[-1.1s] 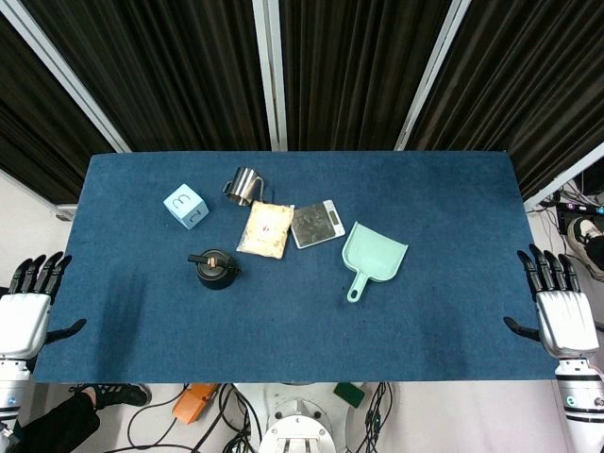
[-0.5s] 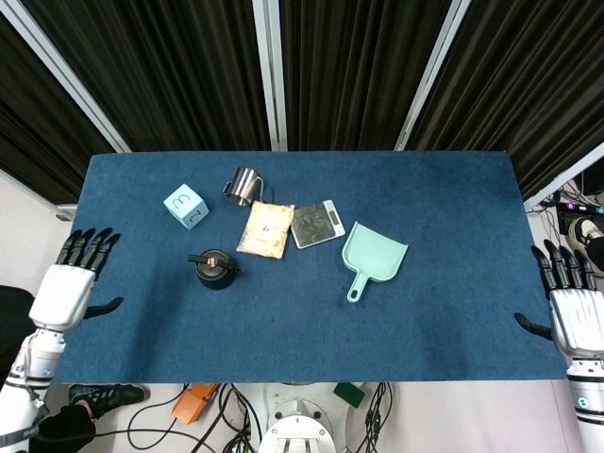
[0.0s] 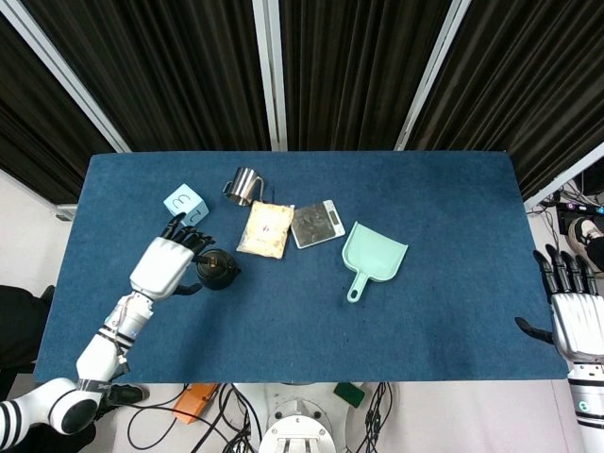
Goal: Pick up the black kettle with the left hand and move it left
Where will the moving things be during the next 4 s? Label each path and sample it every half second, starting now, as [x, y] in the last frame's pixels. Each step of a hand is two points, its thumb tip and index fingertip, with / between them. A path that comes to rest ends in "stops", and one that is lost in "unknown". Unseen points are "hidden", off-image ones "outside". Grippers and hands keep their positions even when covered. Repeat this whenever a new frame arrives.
black kettle: [216, 269] [216, 269] [216, 269] [216, 269] [216, 269] [214, 269] [199, 267] [176, 259] [169, 259]
left robot hand: [201, 285]/[214, 242] [225, 276]/[226, 243] [226, 277]/[226, 249] [225, 282]/[224, 253] [228, 292]/[223, 258] [242, 279]/[215, 256] [229, 256]/[198, 245] [206, 242]/[177, 238] [193, 242]/[171, 238]

